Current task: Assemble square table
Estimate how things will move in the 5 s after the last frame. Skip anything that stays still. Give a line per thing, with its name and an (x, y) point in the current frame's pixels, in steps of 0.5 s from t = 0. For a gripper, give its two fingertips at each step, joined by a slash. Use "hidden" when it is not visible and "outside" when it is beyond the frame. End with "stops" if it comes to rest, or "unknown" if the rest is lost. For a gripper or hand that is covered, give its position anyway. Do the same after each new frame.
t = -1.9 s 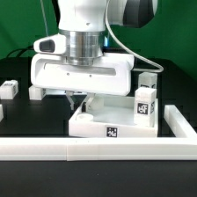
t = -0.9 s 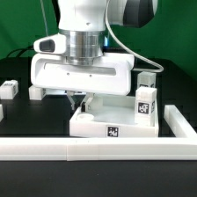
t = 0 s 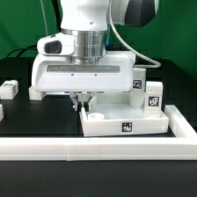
white square tabletop: (121, 113) (115, 110) (108, 109) (101, 108) (94, 107) (93, 109) (100, 109) (110, 113) (121, 116) (129, 120) (130, 122)
gripper: (81, 110)/(83, 110) (78, 111)/(81, 110) (81, 111)/(83, 111) (82, 115)/(84, 114) (88, 116)/(88, 115) (92, 119)/(92, 118) (98, 119)/(98, 118) (119, 125)/(119, 123) (118, 125)/(118, 124) (134, 132)/(134, 131) (133, 134)/(132, 130)

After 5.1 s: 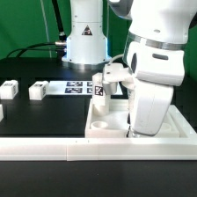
gripper: (133, 134)/(132, 126) (132, 120)/(131, 104) (102, 78)/(106, 69) (88, 68)/(99, 61) (66, 73)/(93, 71) (59, 71)/(94, 74) (20, 73)/(55, 73) (15, 76)/(50, 75) (14, 78)/(46, 79) (8, 80)/(38, 81) (11, 82)/(40, 83)

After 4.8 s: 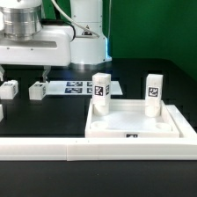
white table leg: (39, 90) (39, 90) (39, 90) (39, 90) (39, 90) (39, 90) (39, 90) (38, 90) (42, 81) (40, 82) (40, 80)
gripper: (8, 80)/(38, 81) (14, 83)/(42, 83) (16, 84)/(43, 85) (20, 85)/(47, 85) (21, 84)/(47, 85) (23, 88)/(48, 89) (30, 88)/(45, 89) (32, 89)/(43, 89) (37, 77)/(48, 77) (35, 80)/(47, 79) (35, 80)/(48, 80)

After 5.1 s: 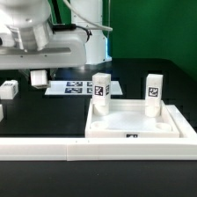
white table leg: (40, 79) (34, 80) (42, 76) (54, 74) (70, 76) (88, 78) (112, 79) (120, 83) (141, 91) (141, 91) (149, 91)
gripper: (34, 79)/(47, 78) (27, 79)/(41, 79) (39, 74)/(54, 74) (47, 73)/(62, 73) (70, 73)/(86, 72) (66, 74)/(82, 74) (97, 78)/(114, 77) (110, 81)/(126, 80) (129, 89)/(146, 88) (129, 89)/(146, 89) (141, 88)/(158, 87)

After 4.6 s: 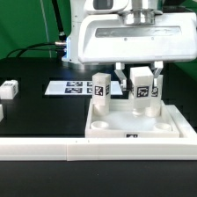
white table leg: (141, 91) (151, 91) (157, 93) (160, 97) (163, 102) (164, 104) (165, 106) (163, 106) stops
gripper: (130, 89)/(146, 89) (143, 88)/(159, 88) (144, 90)/(160, 90) (150, 95)/(166, 94) (153, 99)/(168, 98) (155, 102)/(170, 102) (154, 105)/(170, 105) (153, 104)/(168, 104) (143, 104)/(178, 103) (146, 90)/(182, 88) (144, 93)/(179, 92)

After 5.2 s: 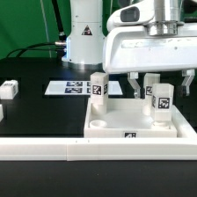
gripper: (144, 97)/(179, 95) (141, 98)/(176, 95) (151, 98)/(169, 96) (152, 98)/(168, 97) (155, 97)/(171, 98) (160, 96)/(175, 99) (156, 96)/(179, 101) (146, 97)/(183, 100) (146, 99)/(182, 99) (148, 99)/(178, 95) (156, 99)/(169, 97)

